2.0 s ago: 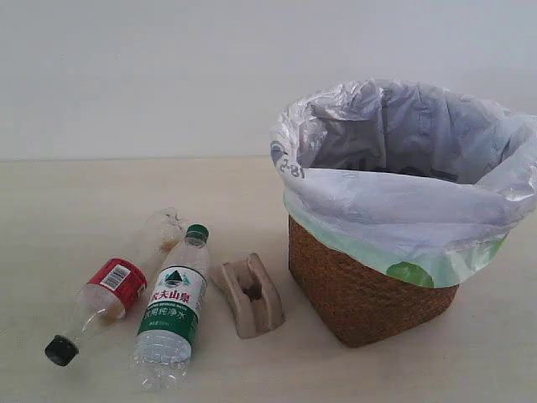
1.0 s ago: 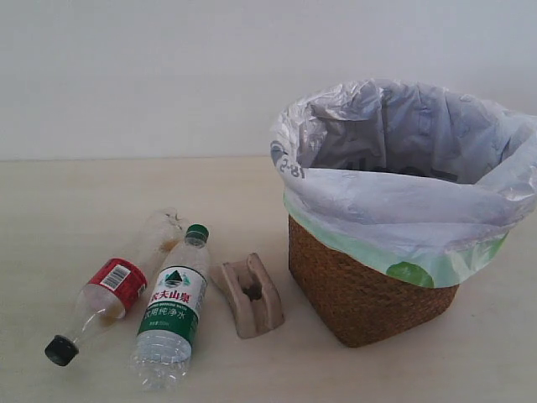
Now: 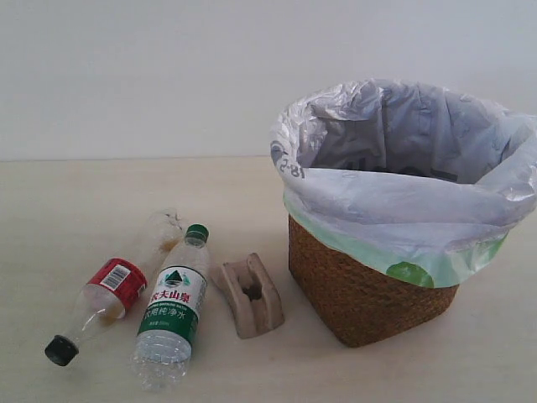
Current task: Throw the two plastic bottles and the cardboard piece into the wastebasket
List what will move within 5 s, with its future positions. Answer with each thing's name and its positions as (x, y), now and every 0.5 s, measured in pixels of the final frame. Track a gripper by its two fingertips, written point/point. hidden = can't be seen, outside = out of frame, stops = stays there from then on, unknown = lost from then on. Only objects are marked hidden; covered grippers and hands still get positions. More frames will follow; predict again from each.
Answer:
clear bottle with red label: (118, 283) (118, 283) (118, 283) (118, 283) (118, 283) (118, 283) (117, 282) (111, 278) (67, 233) (198, 135) (328, 38)
robot's left gripper: outside outside outside (33, 222)/(74, 230) (89, 232)/(128, 254) (95, 255)/(136, 274) (101, 273)/(141, 291) (109, 279)/(137, 293) (66, 236)/(102, 239) outside outside

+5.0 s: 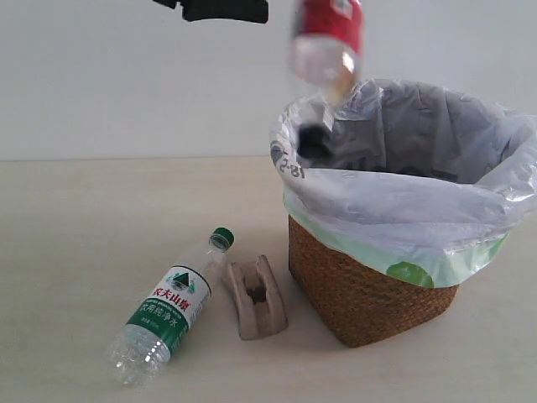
water bottle with green label: (170, 307) (170, 307) (170, 307) (170, 307) (170, 307) (169, 305) (120, 295) (31, 241) (58, 228) (204, 230) (349, 233)
robot's left gripper: outside (138, 62)/(219, 54) (63, 233)/(140, 258) (120, 254)/(187, 275) (139, 295)/(199, 321) (152, 314)/(189, 332) (119, 312)/(158, 327) (5, 264)/(55, 262) outside/(22, 259) outside (179, 120)/(257, 132)

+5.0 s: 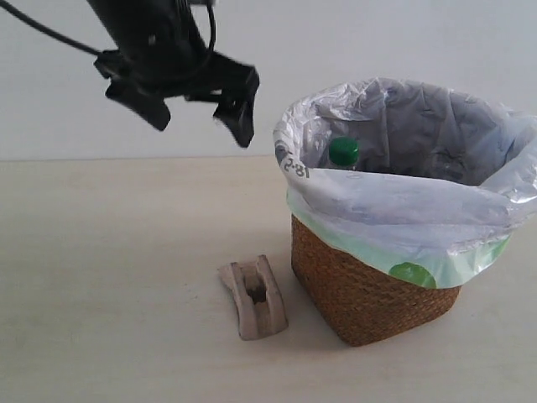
water bottle with green label: (349, 233) (349, 231) (350, 229) (350, 229) (350, 229) (350, 229) (350, 229) (350, 229) (350, 229) (350, 218) (347, 219)
brown molded cardboard piece: (256, 297) (256, 297) (256, 297) (255, 297) (235, 300) (180, 306) (90, 311) (0, 315) (287, 78) hidden hidden
robot's left gripper: (179, 120)/(257, 132) (179, 217)/(253, 229) (214, 261)/(284, 260) (220, 274)/(289, 270) (235, 288)/(265, 286) (193, 287)/(216, 290) (32, 279)/(61, 276) outside (246, 3)/outside (176, 9)/outside (138, 115)/(168, 120)

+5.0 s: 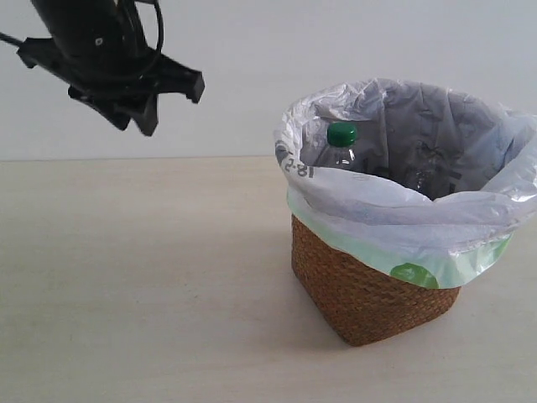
robot's left gripper: (138, 115)/(168, 120) outside/(3, 186) outside outside outside outside outside outside stops

